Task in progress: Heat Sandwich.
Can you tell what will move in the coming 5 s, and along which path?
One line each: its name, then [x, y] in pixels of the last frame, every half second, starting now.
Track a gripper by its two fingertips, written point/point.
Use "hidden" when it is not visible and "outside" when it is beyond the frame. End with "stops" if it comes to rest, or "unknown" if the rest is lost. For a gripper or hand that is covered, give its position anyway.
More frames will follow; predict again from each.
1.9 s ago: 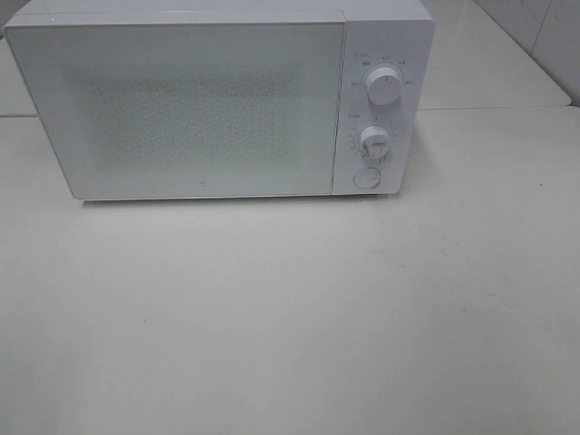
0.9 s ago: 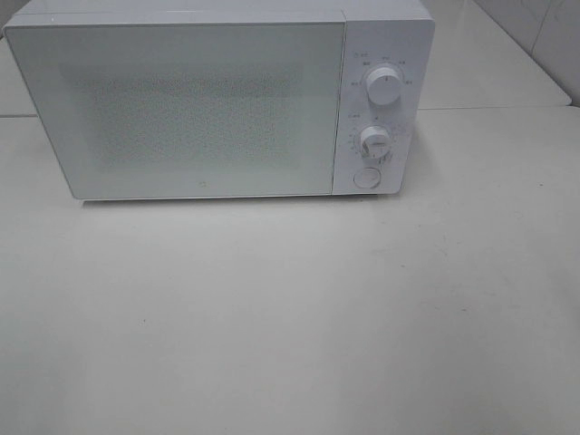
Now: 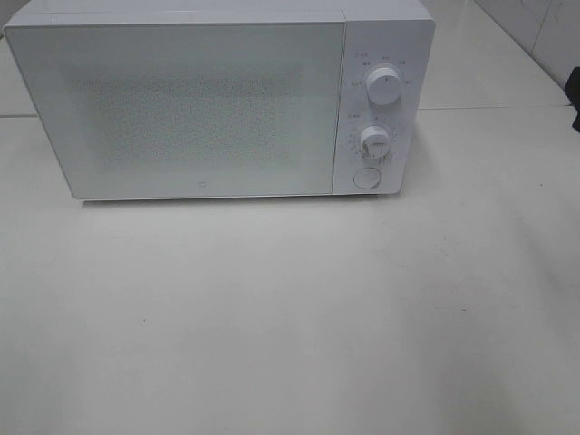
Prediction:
black robot gripper: [575, 74]/[578, 78] [477, 149]/[485, 147] [422, 175]/[430, 174] [401, 181]/[407, 182] [403, 172]/[406, 177] [405, 169]/[405, 176] [407, 184]/[408, 191] [410, 198]/[410, 206] [388, 189]/[388, 196] [371, 181]/[371, 188] [365, 177]/[365, 183]

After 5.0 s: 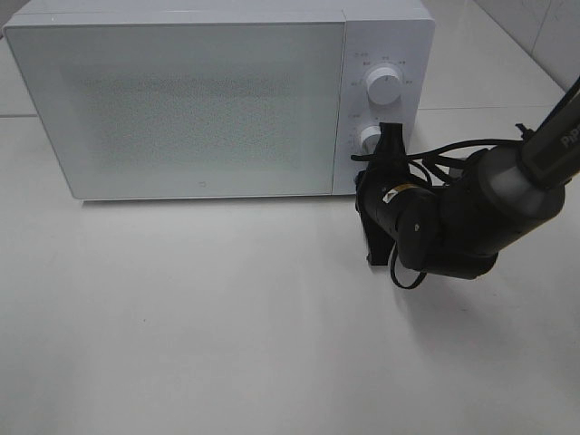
white microwave door: [188, 111] [188, 111] [188, 111] [172, 140] [149, 171] [106, 202] [96, 207] stops
black robot gripper: [365, 177]/[365, 183] [368, 174]/[368, 180] [367, 172]/[367, 179] [366, 172]/[366, 178] [365, 171]/[365, 178] [365, 171]/[365, 178] [365, 171]/[365, 177] [363, 170]/[363, 176] [364, 168]/[364, 175] [376, 174]/[377, 180] [383, 194]/[385, 200]

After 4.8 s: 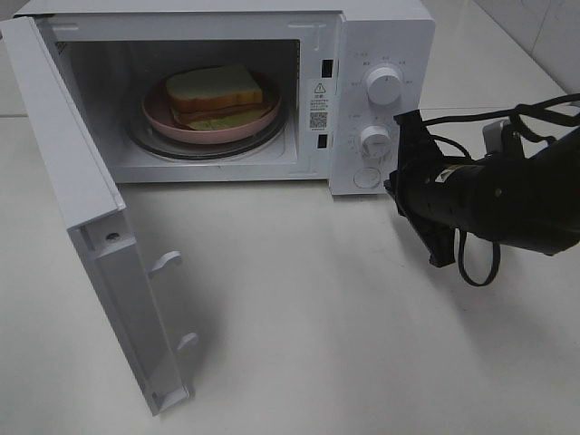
black robot gripper: [386, 180]/[387, 187] [378, 215]/[381, 219] [375, 241]/[382, 244] [398, 234]/[406, 239] [411, 234]/[420, 239] [414, 231]/[420, 243] [416, 208]/[416, 252] [408, 181]/[410, 251] [368, 157]/[374, 225] [313, 136]/[320, 192] [274, 129]/[279, 182]

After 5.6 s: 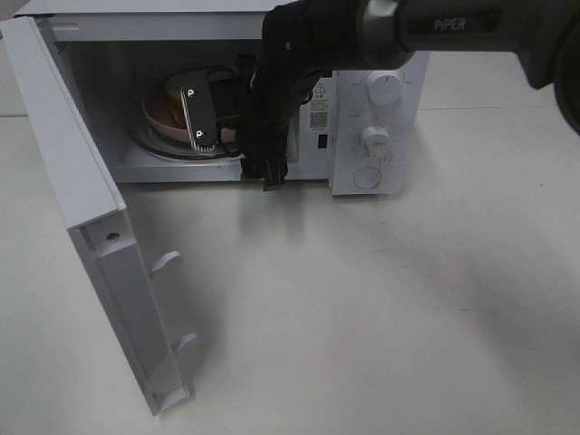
pink plate: [211, 108] [211, 108] [212, 108] [215, 111] [218, 116] [221, 121] [214, 117] [210, 118] [233, 150] [267, 173] [308, 188]
sandwich: [216, 97] [216, 97] [217, 98] [220, 101] [223, 106] [227, 110] [222, 108] [220, 110] [243, 140] [276, 162] [315, 177]
black robot gripper: [242, 124]/[243, 174] [234, 123]/[234, 170] [232, 130]/[233, 158] [234, 139]/[235, 153] [237, 145]/[237, 157] [240, 151]/[240, 161] [244, 153]/[244, 163] [259, 160]/[260, 170] [289, 189]/[290, 199] [330, 214]/[331, 225] [380, 236]/[381, 247]

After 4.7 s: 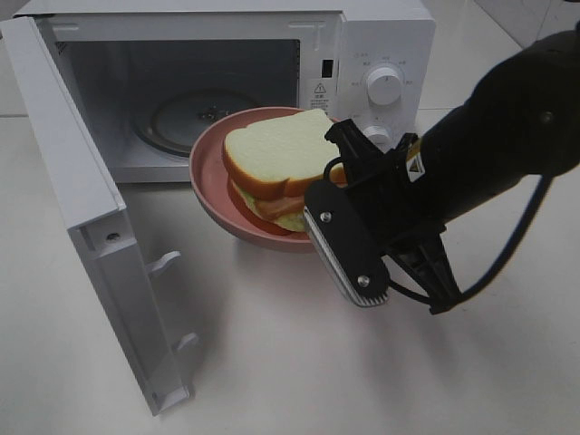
pink plate: [284, 179] [328, 199] [382, 219] [448, 224] [522, 219] [578, 213] [578, 215] [578, 231] [578, 232] [578, 263] [578, 281]
sandwich: [292, 169] [335, 187] [391, 205] [458, 210] [531, 204] [578, 199] [578, 201] [578, 218] [578, 220] [578, 252] [578, 271]
black robot gripper: [349, 224]/[350, 235] [405, 248]/[406, 260] [471, 272]/[472, 283] [536, 281]/[537, 293] [578, 284]/[578, 296] [578, 274]/[578, 286] [578, 265]/[578, 275] [578, 275]/[578, 285] [549, 270]/[550, 281] [516, 289]/[517, 300] [503, 302]/[502, 312]

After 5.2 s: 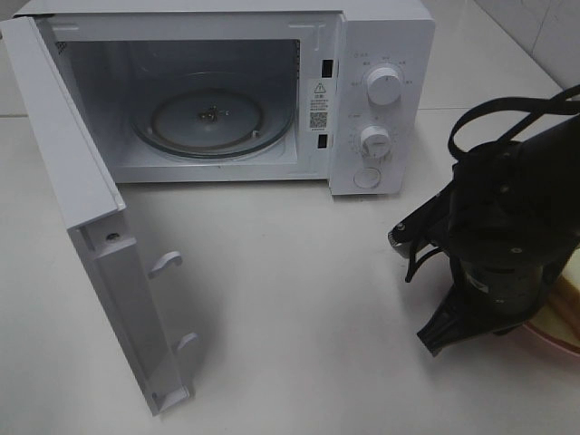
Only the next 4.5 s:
pink plate: [578, 288] [569, 303] [567, 303] [566, 303] [566, 303] [564, 302] [561, 301] stops
sandwich: [578, 278] [575, 293] [573, 294] [572, 294] [571, 294] [568, 293] [564, 292] stops
black robot gripper: [498, 307]/[497, 317] [490, 318]/[487, 328] [491, 316]/[484, 330] [496, 313]/[482, 335] [504, 305]/[477, 343] [506, 292]/[466, 341] [532, 266]/[488, 320] outside outside outside

